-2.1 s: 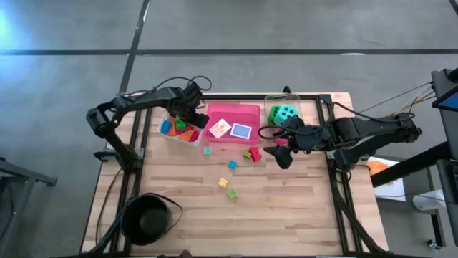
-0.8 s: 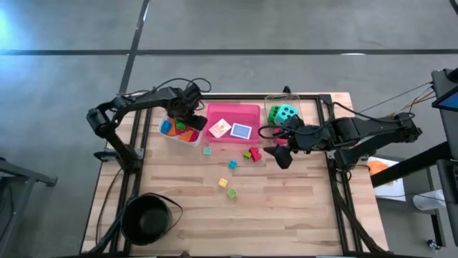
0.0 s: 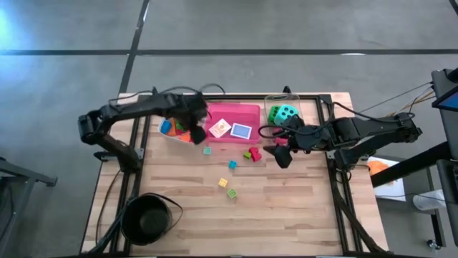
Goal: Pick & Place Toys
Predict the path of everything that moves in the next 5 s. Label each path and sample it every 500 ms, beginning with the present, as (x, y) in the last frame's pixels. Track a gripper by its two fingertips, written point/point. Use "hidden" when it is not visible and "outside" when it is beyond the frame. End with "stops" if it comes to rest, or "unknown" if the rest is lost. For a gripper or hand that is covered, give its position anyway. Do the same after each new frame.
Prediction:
robot's left gripper: (196, 127)/(200, 133) (209, 146)/(209, 155) (208, 149)/(209, 157) (211, 143)/(211, 158) (211, 146)/(211, 160) (209, 148)/(208, 162) (205, 150)/(204, 162) (204, 155)/(204, 159) (205, 158)/(205, 161) (206, 153)/(207, 157) (195, 138)/(197, 141)

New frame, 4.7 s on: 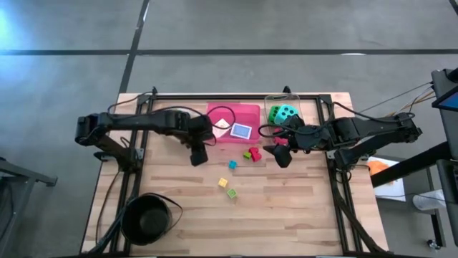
robot's left gripper: (204, 147)/(205, 151) (189, 133)/(191, 136) (179, 121)/(182, 124) (185, 125)/(188, 128) (187, 130)/(190, 132) (187, 130)/(190, 132) (186, 132)/(189, 134) (186, 133)/(190, 134) (186, 134)/(191, 136) (184, 131)/(194, 136) (191, 126)/(200, 134)

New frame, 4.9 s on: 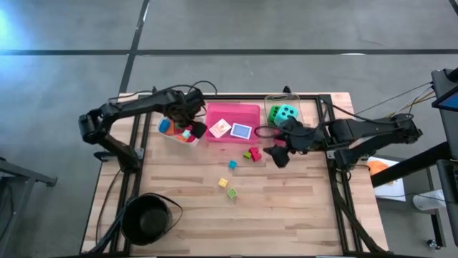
robot's left gripper: (187, 126)/(197, 133) (195, 133)/(203, 142) stops
robot's right gripper: (264, 149)/(273, 138) (261, 148)/(272, 139) (253, 157)/(262, 150) (251, 160)/(258, 153) (251, 161)/(257, 152) (251, 165)/(256, 155) (250, 167)/(256, 155) (250, 163)/(257, 148) (254, 161)/(261, 147) (253, 160)/(258, 149) (254, 160)/(258, 151)

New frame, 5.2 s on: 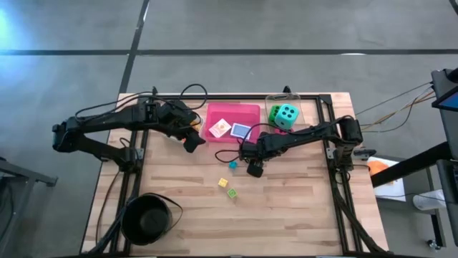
red notched block: hidden hidden hidden (250, 157) (247, 156) (238, 153) (229, 150) stops
robot's left gripper: (198, 134)/(205, 142) (198, 134)/(205, 142) (198, 134)/(205, 142) (198, 134)/(205, 142) (199, 135)/(204, 144) (214, 138)/(213, 151) (221, 134)/(219, 148) (231, 142)/(228, 154) (233, 149)/(230, 156) stops
robot's right gripper: (255, 160)/(258, 152) (256, 158)/(258, 154) (257, 158)/(257, 158) (256, 160)/(256, 160) (255, 156)/(255, 156) (242, 152)/(242, 152) (233, 151)/(233, 151) stops

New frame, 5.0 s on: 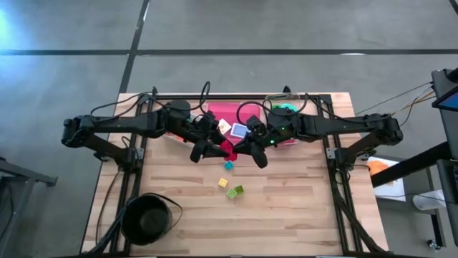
red notched block: (228, 150) (228, 151) (228, 152) (223, 153) (217, 150) (205, 138) hidden (183, 131) (185, 132) stops
robot's left gripper: (232, 147)/(229, 156) (232, 149)/(229, 155) (232, 150)/(230, 154) (226, 151)/(224, 155) (221, 147)/(220, 151) (208, 131)/(210, 134) (185, 114)/(189, 116) (185, 121)/(190, 123) (192, 126)/(197, 127) stops

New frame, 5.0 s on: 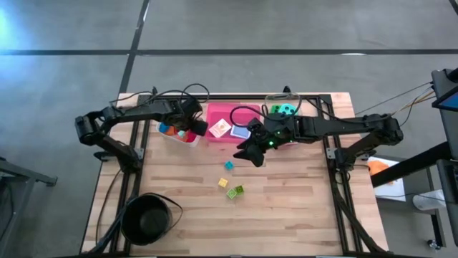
robot's left gripper: (191, 127)/(198, 129) (187, 128)/(199, 132) (187, 128)/(199, 132) (193, 124)/(203, 131) (205, 154)/(206, 168) (217, 171)/(214, 186) (221, 175)/(219, 189) (224, 179)/(220, 193) (226, 176)/(222, 190) (225, 181)/(222, 188) (224, 181)/(223, 187)
robot's right gripper: (234, 157)/(237, 149) (234, 157)/(237, 149) (234, 157)/(237, 149) (235, 156)/(239, 149) (258, 147)/(265, 140) (271, 142)/(278, 135) (276, 146)/(283, 140) stops

